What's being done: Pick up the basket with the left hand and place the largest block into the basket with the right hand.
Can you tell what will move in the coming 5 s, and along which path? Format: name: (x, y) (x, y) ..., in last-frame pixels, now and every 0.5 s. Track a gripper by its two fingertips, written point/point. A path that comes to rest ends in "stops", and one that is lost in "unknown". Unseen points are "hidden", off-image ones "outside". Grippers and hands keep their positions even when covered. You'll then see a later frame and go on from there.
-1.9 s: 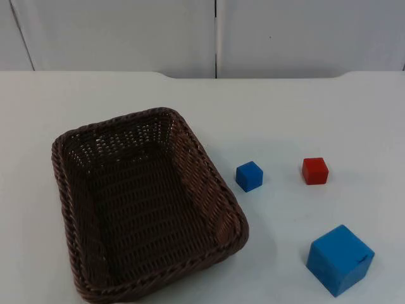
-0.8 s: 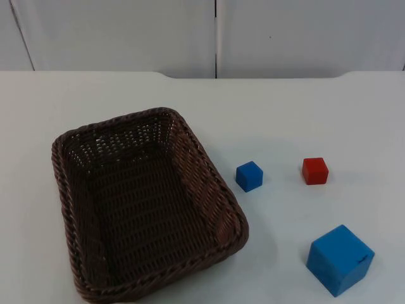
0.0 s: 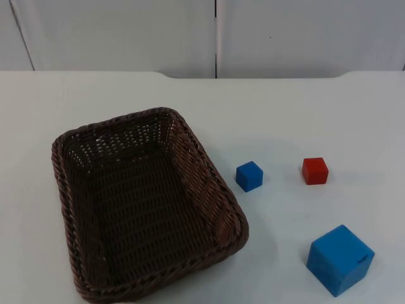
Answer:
dark brown wicker basket: (147, 204) (147, 204) (147, 204) (147, 204) (147, 204) (147, 204) (147, 204) (147, 204) (145, 205) (131, 209) (125, 202)
left black gripper: outside outside outside (49, 119)/(0, 136) (85, 155)/(5, 174) (94, 169)/(16, 196) (97, 188)/(22, 218) (100, 209)/(26, 239) (93, 215)/(35, 239) (78, 224)/(54, 233) (76, 213)/(60, 220)

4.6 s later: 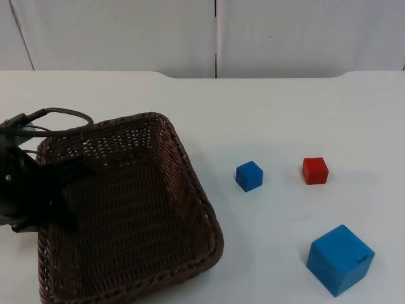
dark brown wicker basket: (127, 210) (125, 201) (122, 192) (110, 178) (92, 162) (73, 146) (59, 149) (57, 152) (56, 153) (54, 153) (53, 154)
left black gripper: (75, 226)/(58, 232) (77, 210)/(60, 216) (79, 194)/(62, 201) (65, 178)/(50, 185) (40, 162)/(27, 169) (16, 146)/(5, 153) outside outside outside outside outside

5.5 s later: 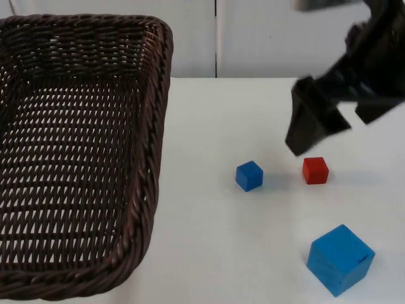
large blue cube: (340, 260) (340, 260) (340, 260) (340, 260) (341, 260) (343, 260) (352, 226) (387, 163) (381, 91) (263, 61) (159, 37)
right black gripper: (292, 149)/(362, 118) (320, 225)/(391, 187) (313, 239)/(380, 204) (306, 253)/(368, 220) (309, 262)/(361, 232) (319, 268)/(355, 241) (330, 237)/(366, 211) (364, 172)/(402, 144) (358, 103)/(397, 72) (238, 73)/(278, 43) (132, 50)/(174, 21)

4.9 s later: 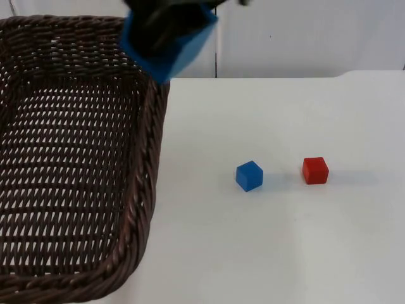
dark brown wicker basket: (49, 158) (49, 158) (49, 157) (49, 159) (49, 160) (52, 164) (58, 171) (72, 171) (89, 177) (97, 191) (102, 204)
large blue cube: (169, 37) (119, 40) (105, 61) (104, 82) (103, 90) (107, 95) (115, 104) (126, 109) (138, 122) (147, 143) (153, 161)
left black gripper: outside outside outside outside outside outside outside (24, 161)/(10, 168) (51, 174)/(35, 181) (68, 185)/(53, 191) (76, 201)/(62, 207)
right black gripper: (141, 49)/(184, 21) (94, 51)/(134, 23) (81, 73)/(121, 46) (72, 71)/(134, 41) (82, 51)/(147, 24) (119, 31)/(181, 10) (168, 20)/(230, 4) outside outside outside outside

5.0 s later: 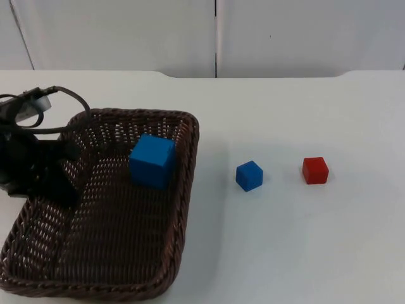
left black gripper: (76, 201)/(62, 207) (80, 202)/(63, 207) (90, 174)/(48, 187) (84, 134)/(24, 150) (51, 78)/(0, 91) (23, 41)/(0, 54) outside outside outside outside outside

